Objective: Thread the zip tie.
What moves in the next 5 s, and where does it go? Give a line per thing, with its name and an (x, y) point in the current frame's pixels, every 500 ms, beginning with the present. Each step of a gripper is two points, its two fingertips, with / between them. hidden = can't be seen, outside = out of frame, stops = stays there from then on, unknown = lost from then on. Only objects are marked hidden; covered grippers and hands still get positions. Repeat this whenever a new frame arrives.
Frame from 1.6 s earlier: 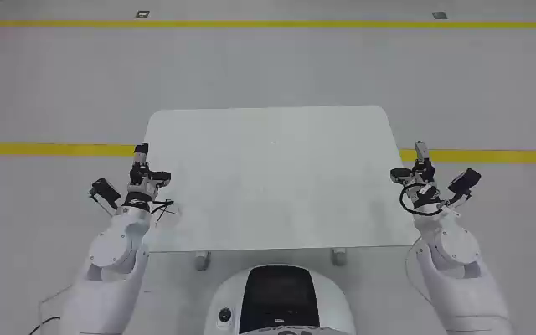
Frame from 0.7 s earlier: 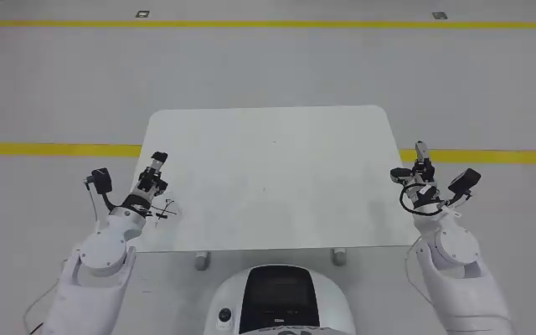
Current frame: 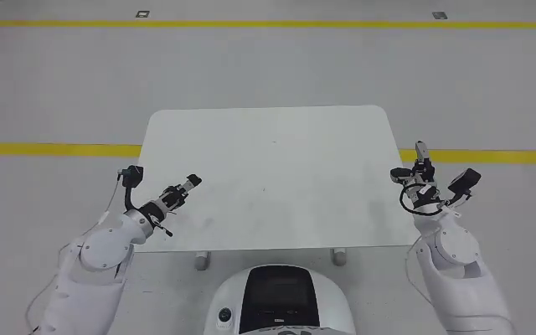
robot's left gripper: (177, 194)/(198, 178) (178, 190)/(201, 175) (153, 179)/(190, 172) (150, 172)/(191, 173) (139, 176)/(185, 181) (133, 193)/(179, 201) (138, 199)/(180, 210) (133, 195)/(176, 205) (137, 199)/(178, 210) (141, 199)/(181, 210) (143, 199)/(173, 208)

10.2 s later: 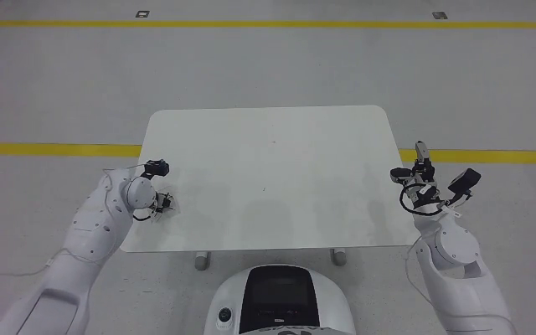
black zip tie: (161, 205) (159, 205) (158, 205) (156, 204) (157, 196) (163, 184) (169, 177) (183, 175) (197, 173) (203, 175) (209, 176)
robot's left gripper: (164, 203)/(165, 203) (165, 201)/(165, 201) (158, 202)/(159, 202) (155, 201)/(155, 201) (158, 200)/(158, 200) (168, 179)/(169, 179) (174, 178)/(175, 178) (189, 170)/(189, 170) (197, 174)/(197, 174) (212, 172)/(213, 173) (214, 177)/(215, 178)

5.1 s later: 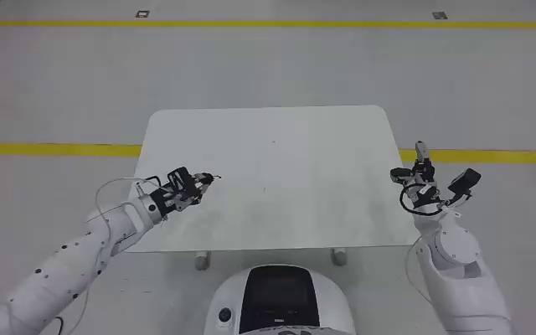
black zip tie: (210, 177) (217, 177) (220, 181) (220, 181) (220, 181) (220, 181) (220, 181) (220, 181) (221, 182) (223, 184) (225, 188)
robot's left gripper: (214, 177)/(214, 177) (218, 176)/(218, 176) (221, 179)/(222, 180) (221, 179)/(222, 180) (221, 179)/(222, 180) (221, 179)/(222, 180) (221, 179)/(222, 180) (222, 179)/(222, 179) (222, 181)/(223, 182) (224, 183)/(224, 184) (226, 185)/(226, 186)
robot's right gripper: (421, 140)/(396, 169) (355, 145)/(348, 171) (320, 162)/(325, 183) (319, 163)/(323, 184) (279, 189)/(290, 207) (276, 189)/(288, 207) (248, 206)/(265, 223) (240, 203)/(256, 222) (246, 180)/(250, 213) (247, 174)/(247, 209) (248, 169)/(246, 206)

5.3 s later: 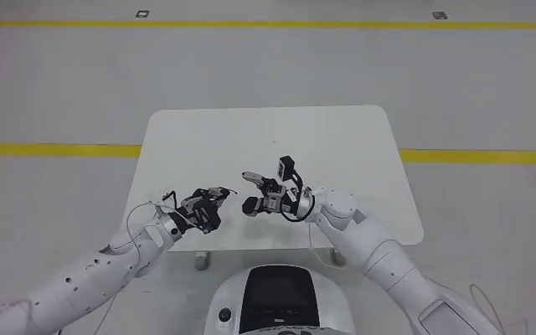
black zip tie: (226, 190) (228, 191) (228, 191) (229, 191) (229, 191) (229, 191) (229, 191) (230, 191) (232, 191) (237, 188) (240, 194)
robot's left gripper: (228, 189)/(228, 189) (229, 190)/(230, 190) (229, 190)/(230, 190) (229, 190)/(230, 190) (229, 190)/(230, 190) (229, 190)/(230, 190) (229, 190)/(230, 190) (229, 190)/(230, 190) (219, 175)/(235, 208) (204, 165)/(231, 210) (198, 166)/(224, 212)
robot's right gripper: (244, 172)/(243, 207) (243, 174)/(242, 207) (239, 179)/(240, 202) (235, 193)/(235, 196) (235, 193)/(235, 195) (235, 192)/(235, 196) (235, 192)/(235, 194) (235, 193)/(235, 194) (239, 192)/(239, 193) (244, 191)/(244, 191) (248, 197)/(248, 197)

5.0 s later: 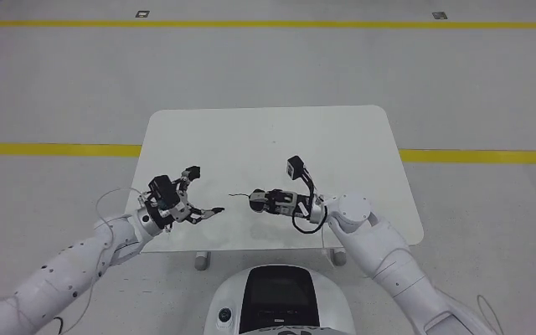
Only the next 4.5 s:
robot's left gripper: (198, 166)/(224, 212) (201, 173)/(227, 212) (200, 169)/(225, 210) (206, 148)/(233, 184) (204, 160)/(231, 186) (204, 178)/(230, 198) (211, 174)/(233, 180) (202, 190)/(213, 181) (203, 212)/(199, 200) (210, 211)/(209, 200)

